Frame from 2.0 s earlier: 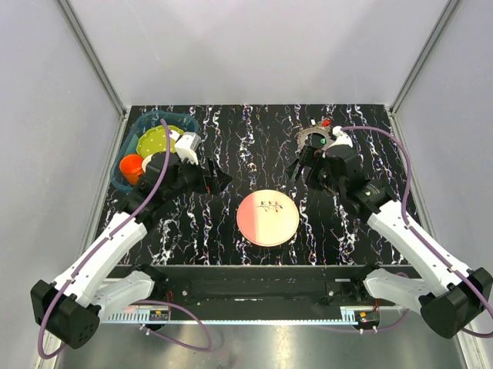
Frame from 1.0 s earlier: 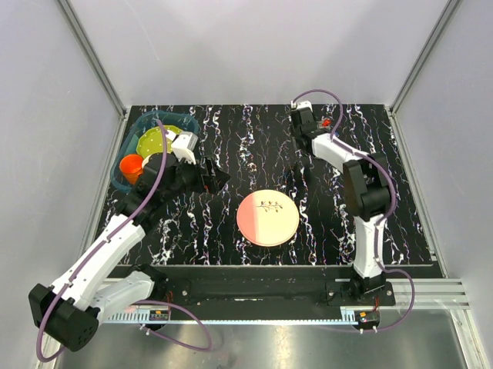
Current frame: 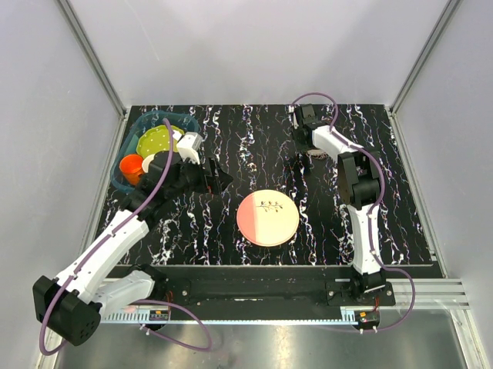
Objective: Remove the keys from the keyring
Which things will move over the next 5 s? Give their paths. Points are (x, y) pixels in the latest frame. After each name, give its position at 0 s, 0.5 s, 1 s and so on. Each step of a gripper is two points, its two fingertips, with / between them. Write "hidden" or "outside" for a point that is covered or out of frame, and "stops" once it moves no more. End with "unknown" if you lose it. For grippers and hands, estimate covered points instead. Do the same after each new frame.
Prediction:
large metal keyring with colored keys: (315, 142) (310, 148) (288, 155) (277, 157) (274, 158) (274, 160) (275, 161) (266, 161) (259, 171) (256, 186) (251, 174)
robot's left gripper: (210, 174)/(233, 178) (204, 173)/(224, 174) (214, 167)/(233, 162) (237, 157)/(253, 149) (248, 161)/(260, 151) (258, 151)/(259, 150) (262, 151)/(262, 151) (256, 141)/(257, 141) (249, 162)/(249, 162) (248, 168)/(249, 169) (215, 143)/(225, 151)
robot's right gripper: (301, 151)/(307, 149) (299, 154)/(299, 154) (276, 156)/(276, 156) (265, 154)/(265, 154) (262, 159)/(262, 159) (261, 160)/(261, 160) (264, 155)/(276, 154) (277, 138)/(296, 129) (271, 165)/(280, 153) (265, 172)/(267, 170) (263, 160)/(263, 160)

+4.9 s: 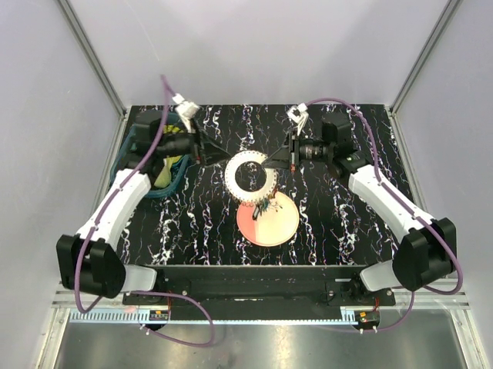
large metal keyring with colored keys: (251, 178) (249, 141) (249, 137) (250, 141) (252, 153) (251, 158) (242, 150) (238, 146) (237, 146) (236, 146) (232, 147)
robot's left gripper: (223, 146)/(232, 155) (213, 144)/(221, 153) (242, 151)/(247, 160) (252, 151)/(253, 152) (250, 155)/(251, 157) (248, 156)/(249, 157) (238, 148)/(240, 148) (235, 143)/(237, 143) (234, 142)/(236, 143) (233, 144)/(234, 144) (230, 145)/(232, 145)
robot's right gripper: (263, 164)/(263, 164) (268, 129)/(268, 129) (268, 129)/(268, 129) (268, 132)/(268, 132) (273, 150)/(277, 144) (270, 167)/(275, 161) (258, 189)/(263, 180) (246, 182)/(253, 172) (246, 177)/(252, 170) (240, 177)/(246, 168) (241, 171)/(245, 167)

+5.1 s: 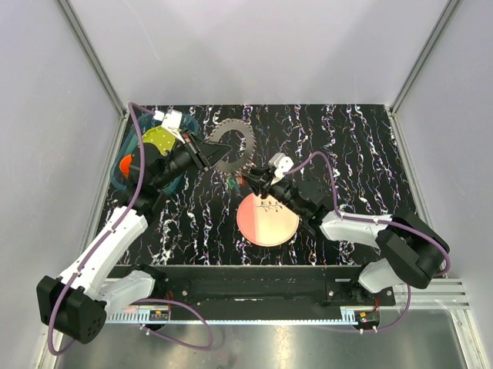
large metal keyring with colored keys: (232, 148) (231, 152) (231, 152) (230, 152) (230, 152) (230, 152) (230, 152) (230, 152) (228, 157) (228, 160) (252, 188)
robot's left gripper: (229, 145)/(231, 145) (227, 149)/(229, 149) (227, 148)/(229, 149) (227, 149)/(230, 149) (228, 149)/(230, 149) (228, 149)/(230, 149) (228, 149)/(230, 149) (227, 148)/(229, 149) (221, 153)/(224, 153) (218, 159)/(222, 158) (203, 166)/(215, 164)
robot's right gripper: (242, 172)/(246, 168) (245, 178)/(250, 173) (240, 178)/(248, 169) (237, 178)/(245, 169) (237, 178)/(244, 170) (238, 181)/(246, 172) (236, 175)/(244, 166) (237, 170)/(237, 170) (247, 176)/(247, 176) (253, 175)/(253, 175) (261, 169)/(261, 169)

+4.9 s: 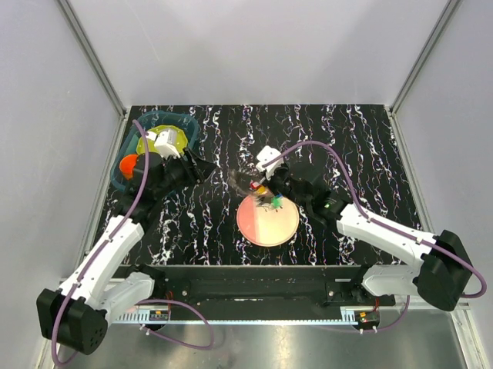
large metal keyring with colored keys: (253, 188) (250, 187) (252, 191) (253, 199) (253, 206) (253, 213) (253, 219) (252, 226) (252, 226) (256, 228) (260, 216)
robot's left gripper: (204, 166)/(216, 164) (209, 168)/(219, 172) (237, 180)/(244, 189) (246, 183)/(251, 193) (252, 188)/(255, 199) (252, 189)/(255, 200) (248, 190)/(252, 203) (242, 191)/(247, 203) (245, 198)/(248, 210) (248, 207)/(248, 207) (246, 199)/(247, 199)
robot's right gripper: (260, 169)/(260, 169) (261, 168)/(261, 168) (256, 170)/(256, 170) (254, 179)/(254, 179) (253, 180)/(253, 180) (253, 184)/(253, 184) (253, 190)/(253, 190) (250, 202)/(250, 202) (248, 202)/(248, 202) (248, 200)/(248, 200) (254, 192)/(254, 192)

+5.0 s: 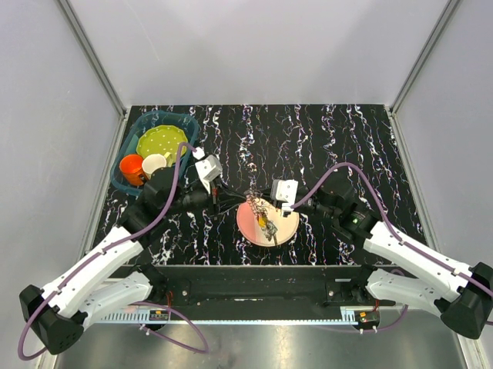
robot's left gripper: (246, 198)/(246, 198) (237, 189)/(244, 199) (247, 195)/(251, 205) (254, 191)/(258, 203) (257, 192)/(260, 203) (259, 198)/(260, 206) (257, 203)/(258, 209) (254, 210)/(255, 218) (253, 207)/(255, 216) (251, 203)/(253, 211) (252, 201)/(254, 210)

